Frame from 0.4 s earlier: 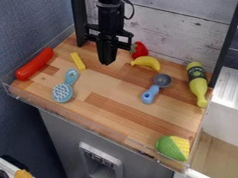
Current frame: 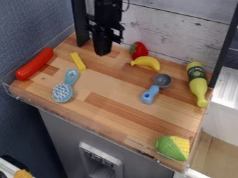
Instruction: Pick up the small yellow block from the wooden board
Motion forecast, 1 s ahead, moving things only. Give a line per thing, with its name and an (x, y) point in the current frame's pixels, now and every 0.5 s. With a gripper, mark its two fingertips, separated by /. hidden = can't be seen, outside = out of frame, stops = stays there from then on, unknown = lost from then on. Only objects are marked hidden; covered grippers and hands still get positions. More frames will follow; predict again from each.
black robot gripper: (99, 55)/(102, 56) (89, 47)/(93, 48) (75, 52)/(87, 56)

